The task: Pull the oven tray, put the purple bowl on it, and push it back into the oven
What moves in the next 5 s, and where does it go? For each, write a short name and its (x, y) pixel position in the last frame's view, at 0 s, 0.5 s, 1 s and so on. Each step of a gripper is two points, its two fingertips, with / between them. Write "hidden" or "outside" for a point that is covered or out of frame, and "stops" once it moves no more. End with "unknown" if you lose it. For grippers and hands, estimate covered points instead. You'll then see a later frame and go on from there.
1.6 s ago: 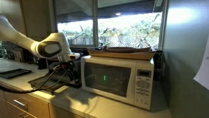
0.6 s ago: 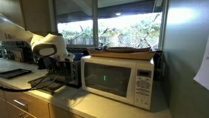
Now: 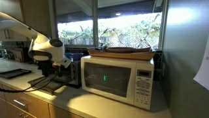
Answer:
gripper: (60, 76)/(57, 68) (60, 76)/(58, 68) (60, 75)/(58, 66) (61, 75)/(60, 67) (64, 75)/(63, 66) (66, 74)/(66, 68) (67, 72)/(67, 70) (67, 71)/(67, 70) (67, 71)/(67, 70) (66, 71)/(66, 71) (65, 72)/(65, 71)

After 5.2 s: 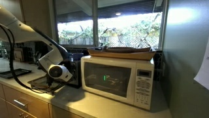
gripper: (64, 72)/(64, 71) (63, 72)/(63, 71) (62, 72)/(62, 72) (61, 73)/(61, 72) (61, 73)/(61, 72) (61, 73)/(61, 72) (61, 73)/(61, 72) (61, 79)/(62, 73) (62, 77)/(61, 68) (58, 76)/(56, 67) (52, 71)/(49, 62)

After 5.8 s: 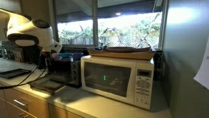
light purple bowl: (53, 56) (53, 56) (53, 56) (53, 56) (53, 56) (53, 56) (53, 56) (52, 56) (51, 55) (48, 54) (43, 59)
gripper: (52, 65)/(48, 57) (50, 56)/(43, 51) (53, 54)/(46, 51) (56, 55)/(50, 52) (57, 55)/(51, 52) (57, 56)/(53, 54) (57, 57)/(53, 55) (56, 56)/(55, 56) (57, 55)/(56, 54) (54, 53)/(54, 53) (51, 59)/(51, 58)

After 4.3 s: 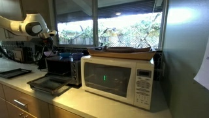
light purple bowl: (50, 53) (44, 56) (45, 62) (51, 65) (56, 67) (58, 69) (59, 68) stops
gripper: (56, 54)/(55, 53) (52, 56)/(52, 56) (51, 64)/(51, 64) (57, 67)/(56, 67) (59, 68)/(59, 68) (60, 70)/(60, 70) (62, 69)/(62, 69) (62, 70)/(62, 70) (63, 70)/(62, 69) (64, 69)/(62, 65) (61, 67)/(58, 63)

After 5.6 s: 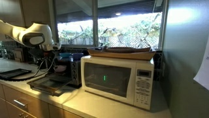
gripper: (57, 68)/(50, 64) (55, 72)/(47, 68) (57, 73)/(49, 71) (61, 74)/(53, 72) (61, 75)/(53, 72) (59, 75)/(50, 73) (58, 75)/(50, 73) (60, 76)/(52, 74) (62, 76)/(54, 74) (63, 75)/(55, 73) (63, 74)/(57, 72)

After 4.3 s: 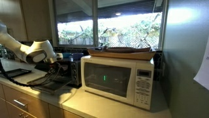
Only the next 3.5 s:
gripper: (63, 76)/(55, 73) (63, 75)/(56, 72) (64, 74)/(58, 71) (65, 73)/(59, 70) (65, 73)/(59, 70) (63, 73)/(57, 70) (59, 73)/(52, 70) (55, 66)/(46, 63)

